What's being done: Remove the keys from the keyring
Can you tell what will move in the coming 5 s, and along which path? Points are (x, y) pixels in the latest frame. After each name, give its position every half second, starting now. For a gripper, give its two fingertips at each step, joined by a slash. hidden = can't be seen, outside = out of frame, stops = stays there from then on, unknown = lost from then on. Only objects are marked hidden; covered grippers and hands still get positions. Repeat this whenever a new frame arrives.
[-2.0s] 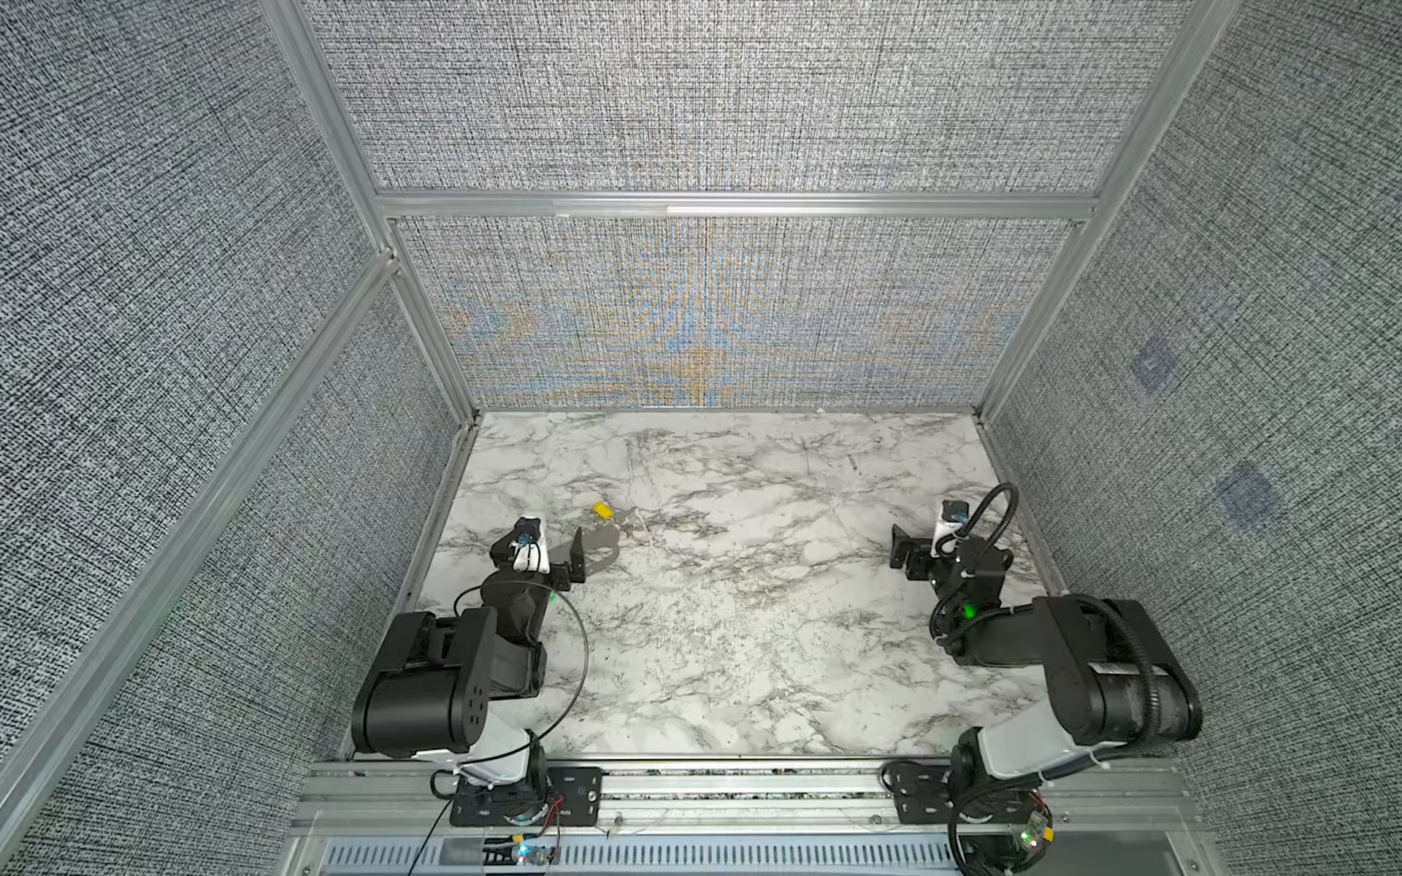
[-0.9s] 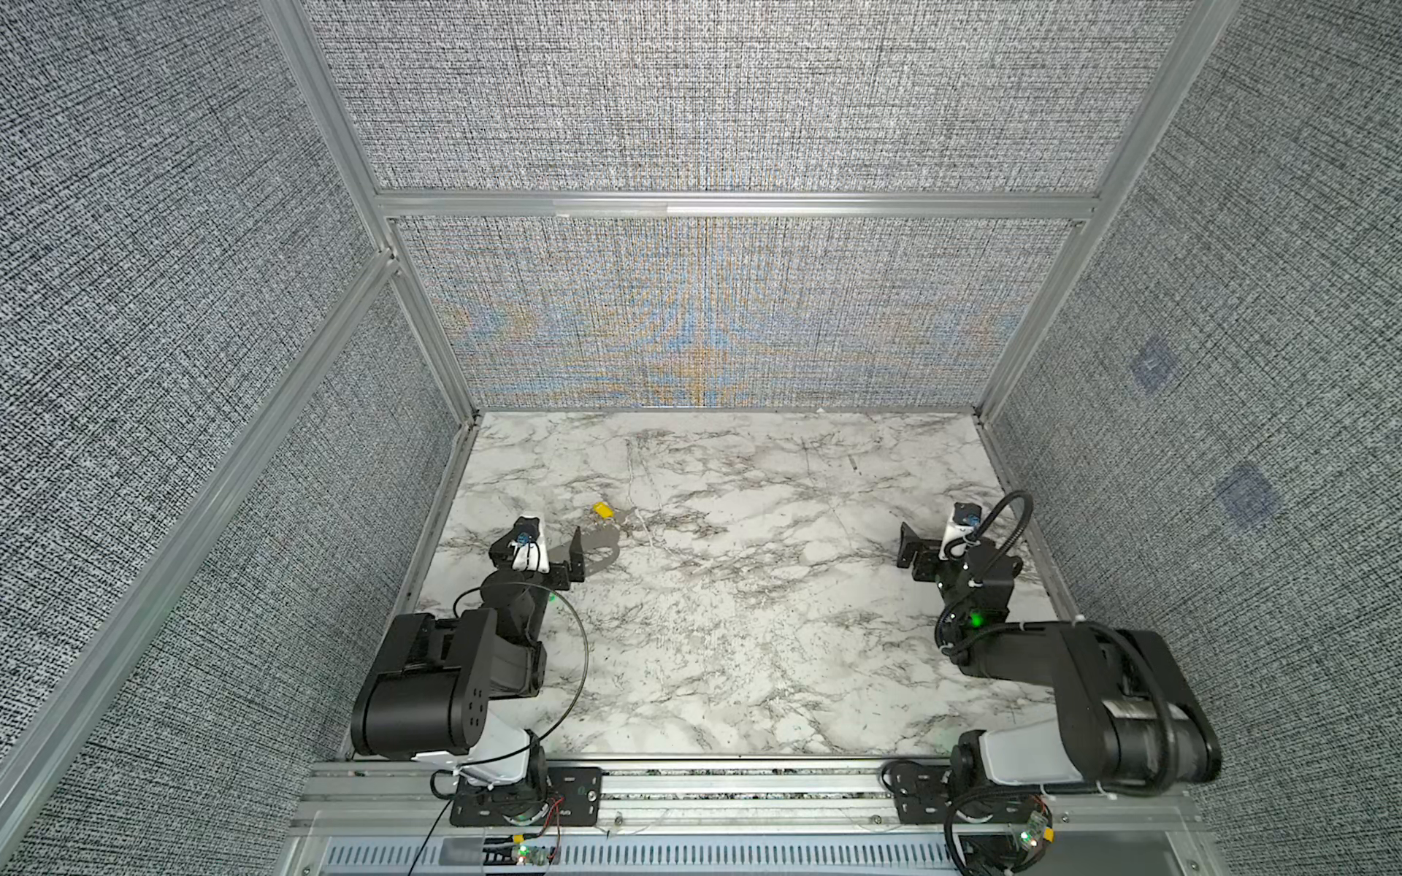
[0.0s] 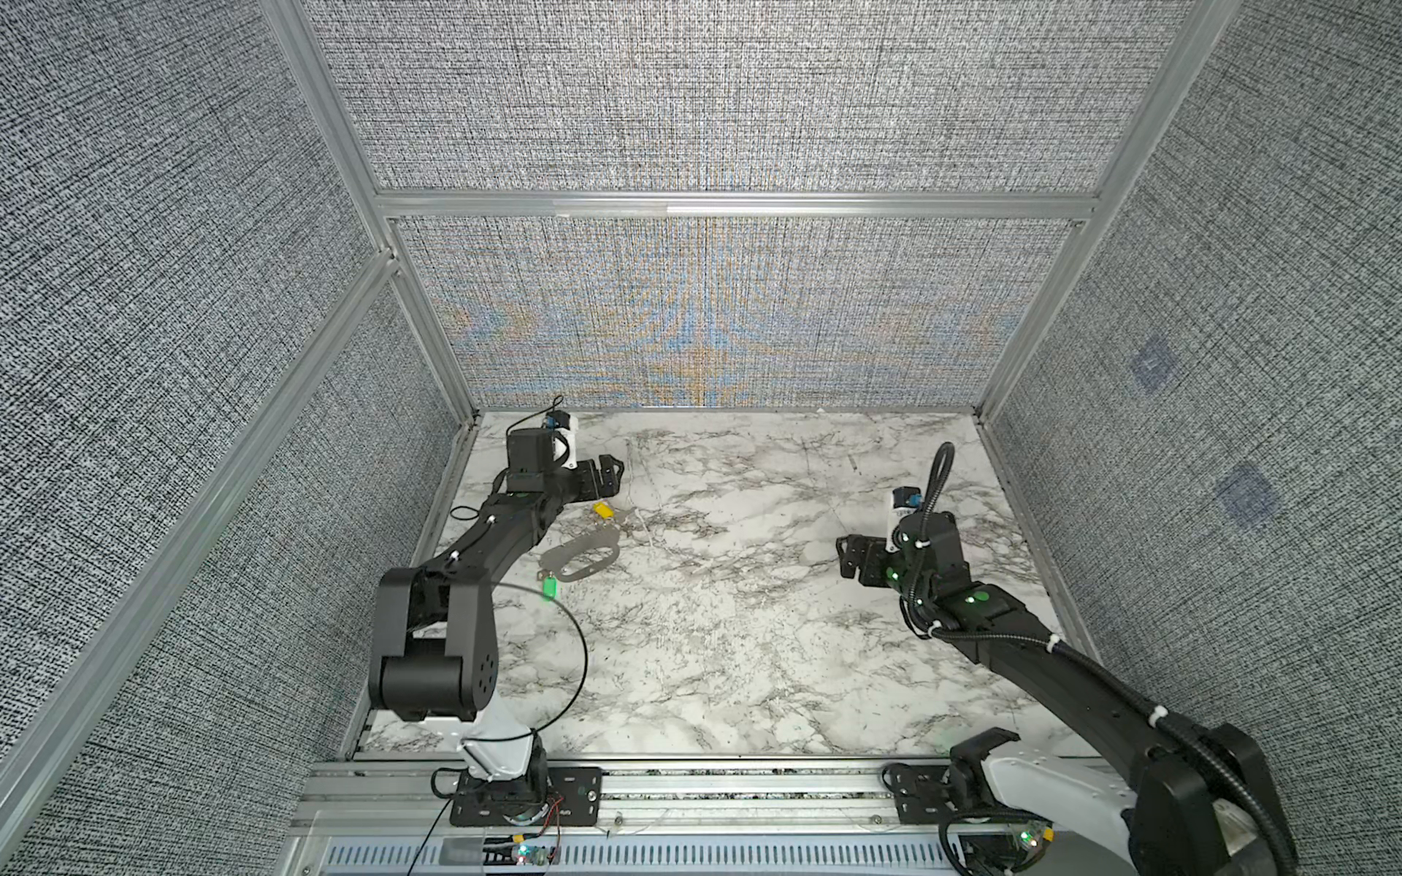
left gripper: (622, 460)/(620, 477) (642, 477)/(640, 495) (637, 492)/(635, 509) (645, 496)/(643, 511) (659, 495)/(657, 511) (656, 481)/(654, 499) (650, 488)/(648, 506) (643, 495)/(643, 513) (652, 503)/(651, 520) (684, 513)/(678, 526) (688, 515)/(682, 530)
right gripper: (839, 539)/(839, 558) (830, 550)/(830, 567) (828, 557)/(828, 575) (828, 559)/(828, 576) (831, 562)/(831, 579) (833, 565)/(833, 583) stops

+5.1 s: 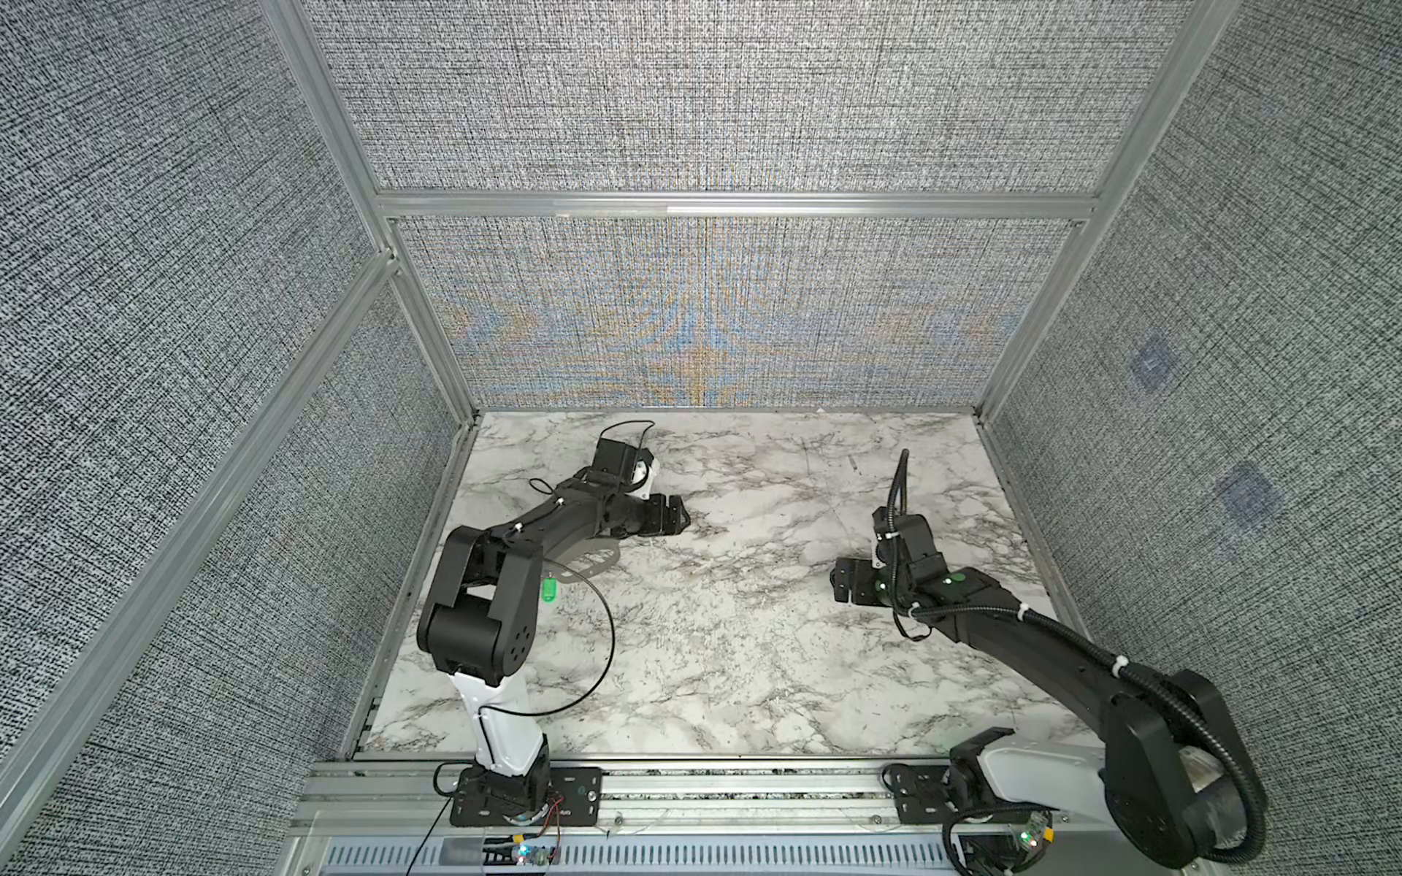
yellow-headed key: hidden hidden (633, 523) (633, 523) (633, 523) hidden hidden hidden (644, 561) stops
left gripper: (688, 515)/(681, 530) (662, 505)/(658, 521) (642, 498)/(640, 515) (644, 502)/(642, 517) (649, 507)/(644, 522) (661, 522)/(657, 539) (683, 543)/(676, 558) (689, 552)/(680, 565) (651, 523)/(643, 540) (635, 530)/(620, 548) (629, 526)/(616, 542)
right gripper: (833, 574)/(833, 589) (777, 564)/(783, 578) (734, 558)/(745, 571) (745, 565)/(756, 578) (746, 566)/(757, 580) (753, 573)/(764, 586) (763, 581)/(775, 594) (768, 582)/(779, 595) (739, 563)/(750, 576) (700, 551)/(711, 564) (727, 565)/(738, 578)

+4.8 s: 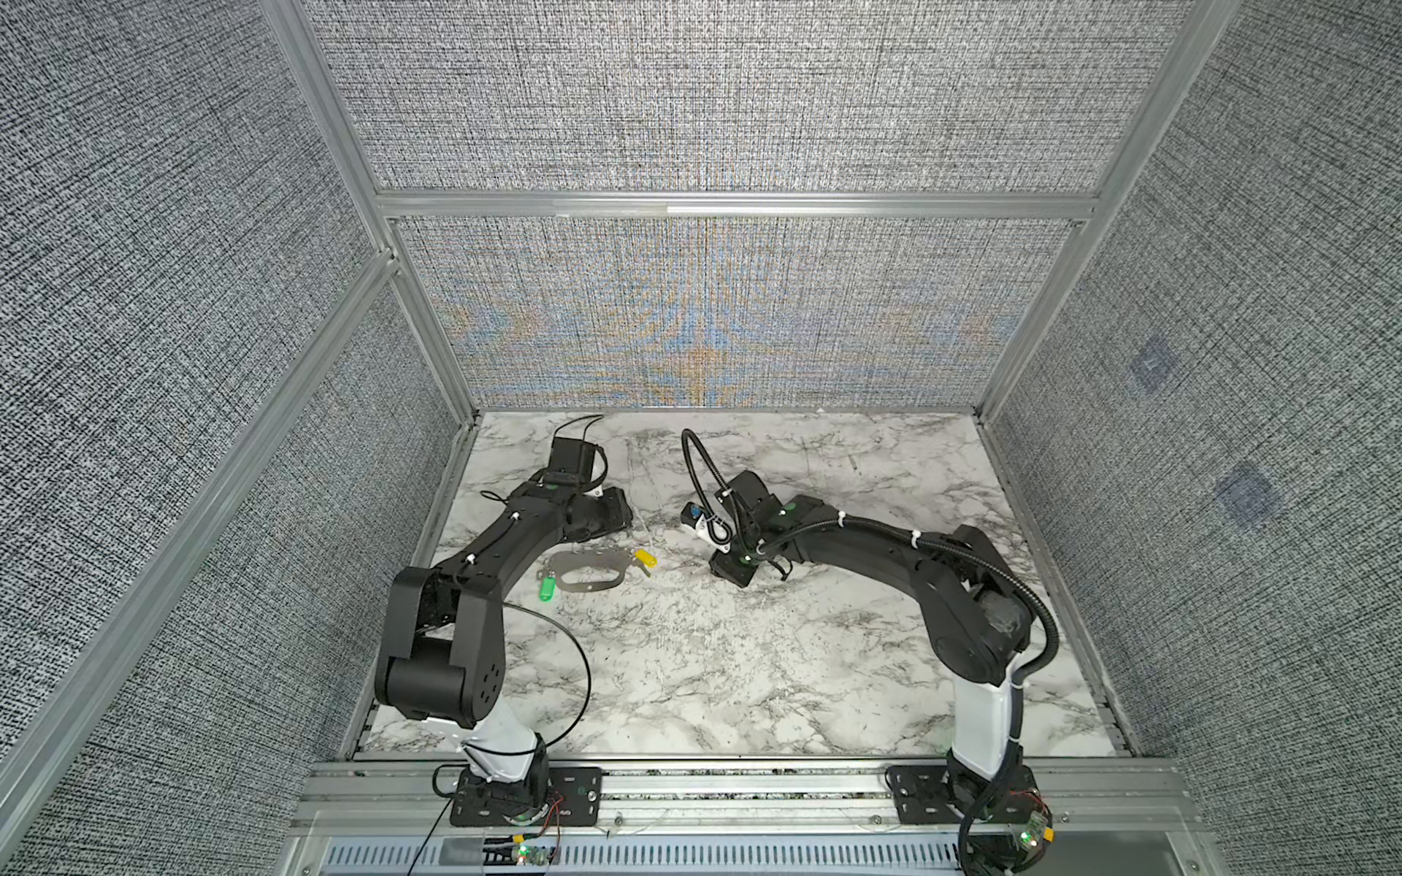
grey metal keyring plate: (587, 569) (587, 569) (587, 569) (587, 569) (587, 569) (605, 577) (640, 591) (688, 578) (736, 565) (749, 565) (745, 556)
yellow-headed key: (644, 561) (644, 561) (644, 561) (644, 561) (645, 561) hidden hidden hidden hidden (738, 565) hidden
key with green tag: (546, 587) (546, 587) (546, 587) (546, 587) (547, 587) hidden hidden hidden (694, 587) (723, 587) (734, 583)
left gripper: (631, 515)/(620, 532) (627, 543)/(611, 556) (627, 555)/(614, 565) (629, 561)/(618, 569) (632, 561)/(622, 569) (649, 569)/(640, 579) (679, 585)/(670, 596) (697, 574)/(690, 583) (714, 563)/(710, 569) (734, 552)/(732, 558) (745, 541)/(743, 547)
right gripper: (710, 561)/(721, 574) (754, 572)/(765, 585) (768, 576)/(779, 589) (775, 578)/(786, 591) (775, 578)/(786, 591) (785, 584)/(796, 597) (802, 596)/(813, 607) (791, 583)/(793, 597) (780, 569)/(773, 587) (756, 569)/(749, 585) (758, 565)/(754, 574)

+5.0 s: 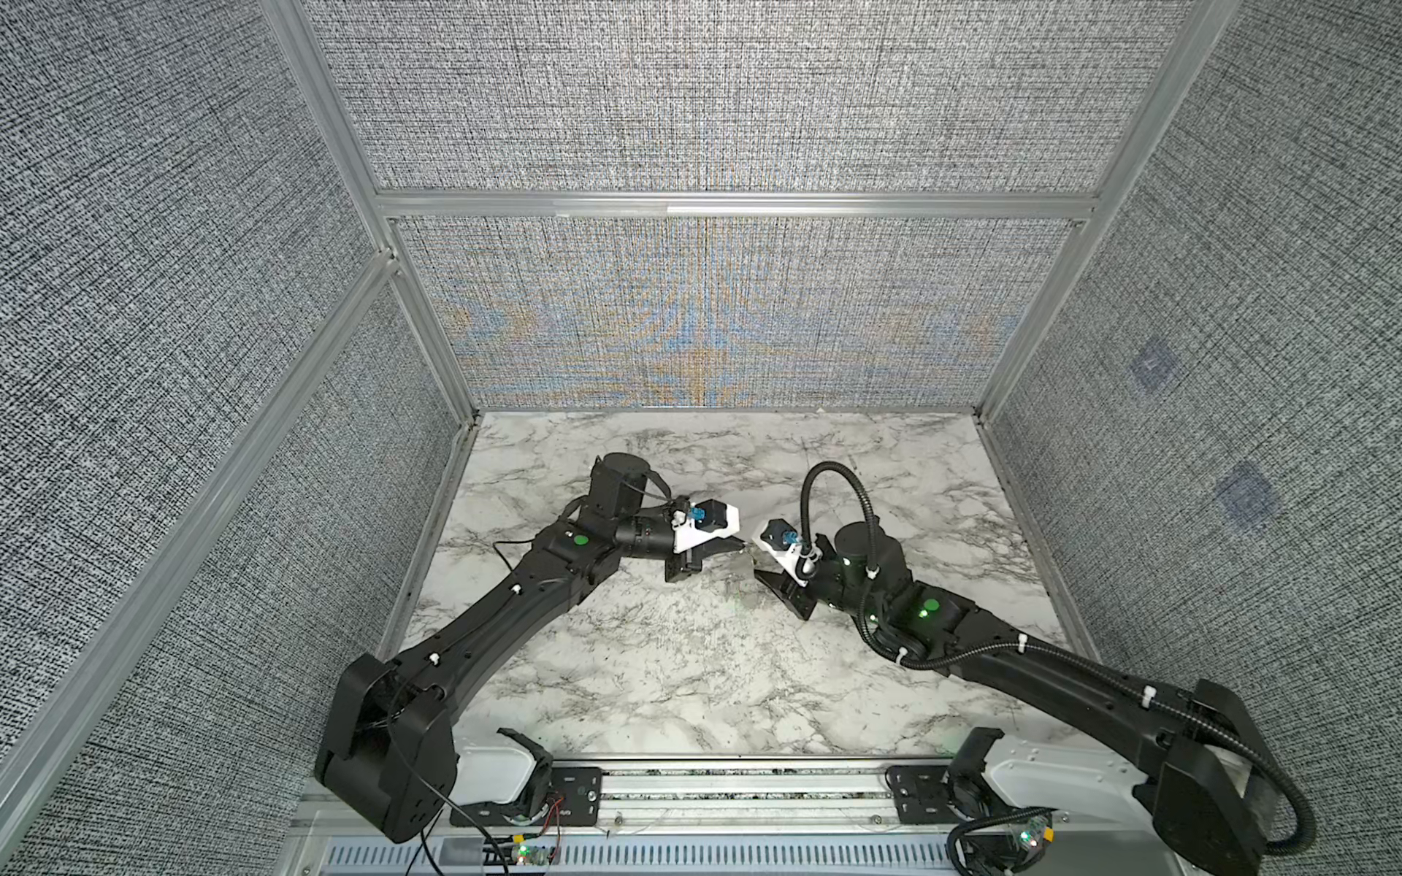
yellow-headed key: hidden hidden (760, 543) hidden (754, 547) hidden hidden (756, 577) stops
key with green tag: (734, 583) (740, 587) (731, 589) (735, 586) (743, 583) (734, 595) (739, 600) (750, 603) stops
left gripper: (745, 541)/(743, 547) (747, 539)/(745, 545) (749, 537)/(747, 543) (749, 537)/(747, 543) (749, 535)/(747, 541) (751, 547)/(749, 553) (744, 562)/(742, 568) (750, 565)/(748, 571) (755, 563)/(753, 570) (758, 563)/(755, 569) (758, 545)/(754, 583)

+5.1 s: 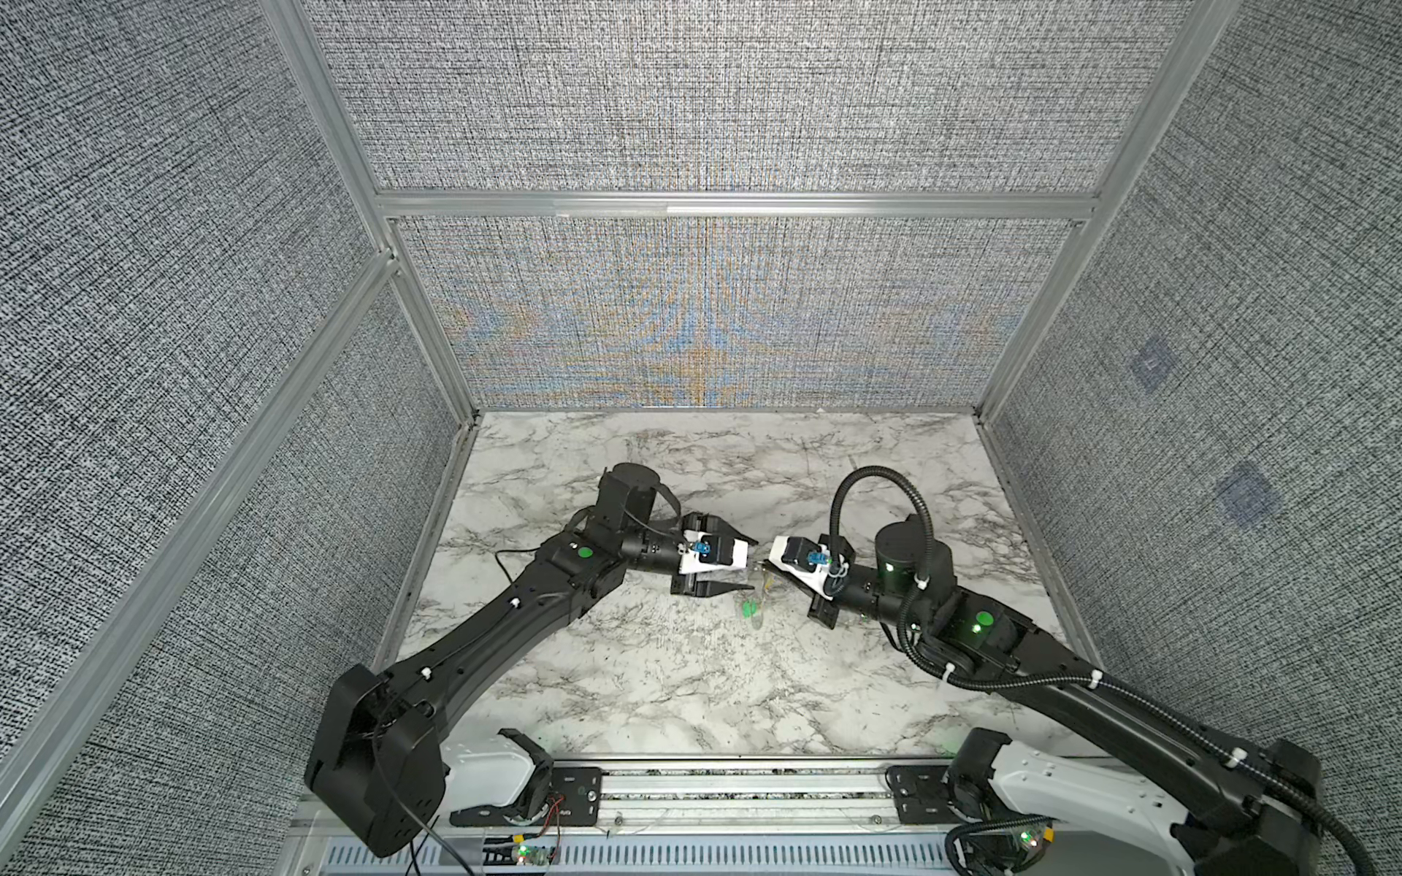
grey metal keyring plate: (732, 567) (730, 561) (733, 559) (741, 551) (746, 558) (749, 570) (751, 582) (756, 595) (764, 609) stops
left gripper: (758, 541)/(754, 587) (747, 528)/(747, 574) (731, 508)/(744, 573) (728, 528)/(739, 561) (742, 545)/(750, 570) (752, 556)/(758, 579) (758, 564)/(762, 583) (763, 570)/(765, 586) (766, 575)/(766, 581) (763, 580)/(762, 586) (760, 585)/(758, 591)
right gripper: (765, 558)/(765, 565) (763, 561)/(763, 568) (768, 562)/(768, 569) (772, 559)/(772, 566) (773, 561)/(773, 568) (772, 565)/(772, 572) (770, 569)/(770, 575) (769, 572)/(769, 579) (770, 575)/(770, 582) (775, 583)/(775, 590) (780, 591)/(780, 598)

